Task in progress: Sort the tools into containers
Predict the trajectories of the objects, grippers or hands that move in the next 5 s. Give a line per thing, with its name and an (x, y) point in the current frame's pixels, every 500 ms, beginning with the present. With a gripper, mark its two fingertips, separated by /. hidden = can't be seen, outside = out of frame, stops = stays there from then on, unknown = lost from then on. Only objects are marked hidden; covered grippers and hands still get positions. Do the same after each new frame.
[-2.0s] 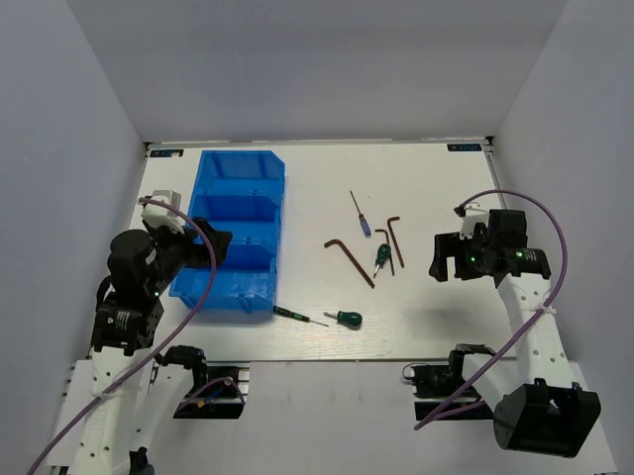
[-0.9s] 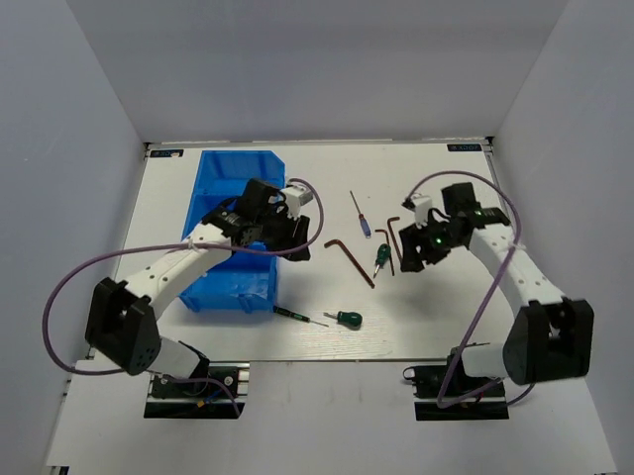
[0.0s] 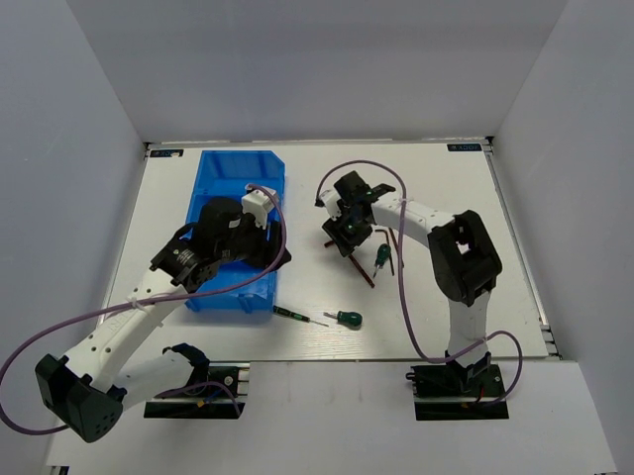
large brown hex key: (351, 260) (351, 260) (352, 261) (330, 238) (283, 202) (250, 201) hidden hidden hidden hidden hidden
robot's left gripper: (275, 249)/(290, 256) (275, 249)/(290, 256) (272, 248)/(288, 255) (271, 244)/(287, 250) (266, 230)/(283, 238) (259, 230)/(277, 238) (258, 233)/(276, 240) (283, 250)/(283, 250) (287, 251)/(299, 254) stops
robot's right gripper: (343, 254)/(353, 245) (343, 259)/(351, 251) (346, 257)/(347, 256) (324, 207)/(325, 206) (272, 198)/(273, 197) (234, 187)/(235, 186) (239, 215)/(243, 207) (335, 184)/(335, 184) (390, 237)/(394, 235) (390, 233)/(394, 231) (390, 230)/(392, 229)

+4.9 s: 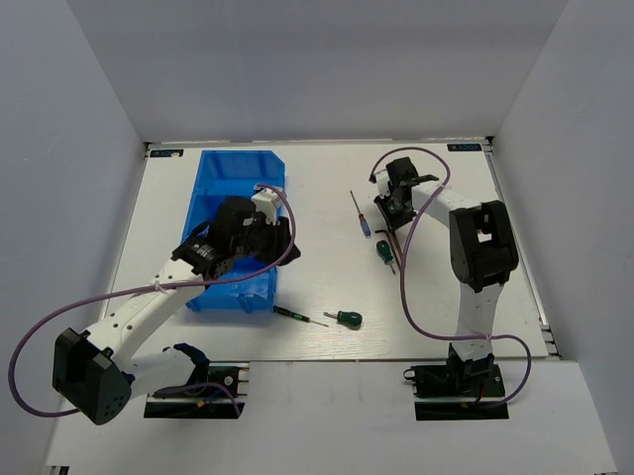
medium brown hex key: (395, 238) (395, 233) (318, 188) hidden hidden hidden (246, 228) (246, 228) (246, 228) (246, 228) hidden
small brown hex key: (391, 250) (391, 250) (391, 250) hidden hidden (391, 250) (391, 250) (391, 250) (394, 248) (389, 245) (319, 207)
robot's left gripper: (288, 249)/(300, 253) (289, 249)/(301, 253) (290, 241)/(301, 245) (278, 225)/(291, 230) (269, 233)/(283, 237) (284, 256)/(284, 256) (311, 270)/(323, 275) (314, 265)/(329, 271) (310, 269)/(326, 274) (308, 267)/(325, 272) (297, 248)/(314, 252)
robot's right gripper: (391, 230)/(395, 228) (388, 226)/(389, 226) (322, 163)/(322, 163) (239, 190)/(239, 190) (242, 216)/(246, 208) (318, 181)/(318, 181) (388, 239)/(393, 237) (390, 247)/(395, 245) (391, 243)/(394, 242) (389, 242)/(389, 242) (322, 186)/(322, 186)

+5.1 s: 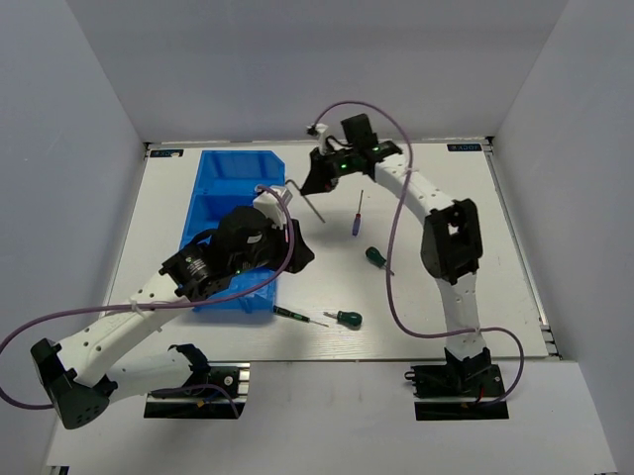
small brown hex key: (306, 200) (245, 204) hidden hidden (241, 234) (241, 234) (241, 234) (241, 234) hidden (241, 234) hidden
robot's left gripper: (296, 250)/(313, 254) (275, 259)/(293, 263) (290, 269)/(299, 273) (328, 290)/(335, 303) (343, 309)/(348, 327) (348, 310)/(351, 319) (299, 254)/(307, 259) (228, 270)/(237, 270) (212, 261)/(241, 257) (276, 261)/(291, 267) (272, 256)/(295, 265)
robot's right gripper: (300, 192)/(300, 192) (237, 194)/(237, 194) (244, 207)/(246, 200) (373, 200)/(381, 194) (399, 249)/(406, 244) (403, 258)/(409, 253) (405, 262)/(406, 262) (404, 263)/(405, 262) (393, 272)/(401, 263) (373, 259)/(386, 247) (365, 262)/(371, 255)

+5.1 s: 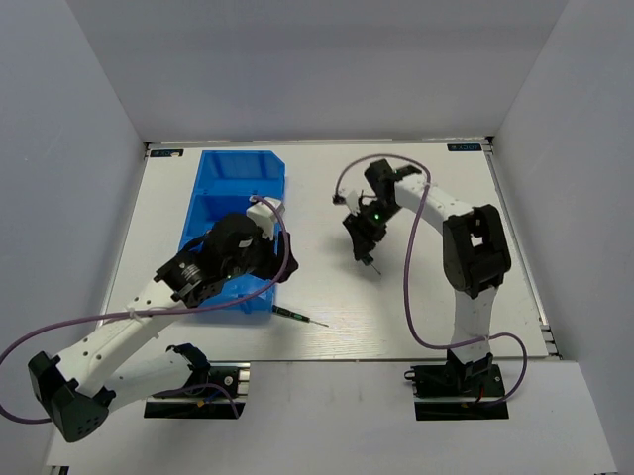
stubby green screwdriver: (367, 259) hidden hidden hidden (242, 276) hidden hidden hidden hidden (242, 276) (242, 276)
thin black-green precision screwdriver: (298, 316) (298, 316) (298, 316) (298, 316) (298, 316) (298, 316) (298, 316) (298, 318) (306, 279) (311, 192) (279, 147)
robot's left gripper: (277, 257)/(297, 264) (283, 243)/(297, 249) (271, 249)/(290, 259) (288, 266)/(296, 272) (313, 296)/(318, 301) (314, 312)/(318, 322) (300, 308)/(305, 321) (300, 317)/(301, 321) (328, 295)/(329, 297) (302, 181)/(305, 182) (275, 137)/(278, 137)
robot's right gripper: (355, 258)/(359, 252) (265, 262)/(265, 255) (235, 267)/(236, 258) (241, 247)/(243, 240) (363, 236)/(368, 231) (395, 257)/(401, 254) (403, 259)/(409, 257) (409, 254)/(415, 253) (422, 251)/(422, 251) (421, 251)/(421, 251) (410, 255)/(413, 253)

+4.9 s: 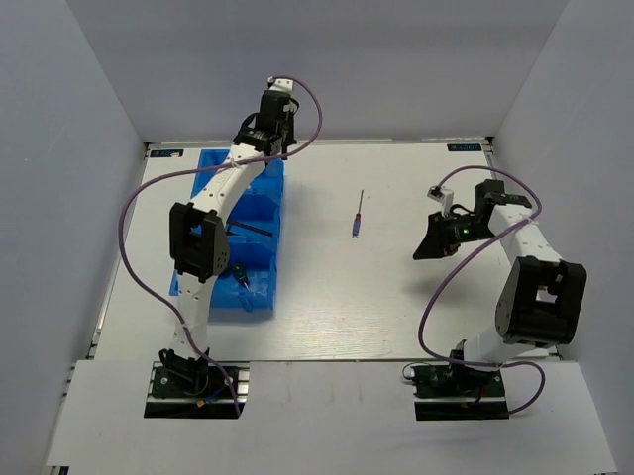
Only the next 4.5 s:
thin black-green precision screwdriver: (284, 142) (254, 168) hidden hidden hidden hidden hidden hidden hidden hidden
blue-handled screwdriver: (358, 217) (358, 217) (357, 217) (355, 219) (355, 220) (333, 196) (279, 156) (269, 181) (267, 185) (259, 185)
robot's left gripper: (283, 133)/(285, 133) (247, 161)/(257, 161) (235, 144)/(259, 141) (232, 171)/(257, 170) (225, 183)/(250, 183) (226, 197)/(251, 199) (225, 199)/(250, 202) (225, 200)/(251, 203) (233, 202)/(258, 207) (266, 216)/(289, 224)
robot's right gripper: (413, 256)/(415, 255) (388, 224)/(394, 221) (346, 220)/(355, 217) (354, 221)/(364, 217) (358, 225)/(362, 222) (343, 215)/(345, 214) (280, 156)/(281, 154) (257, 171)/(260, 165) (274, 169)/(287, 153) (376, 211)/(401, 194)

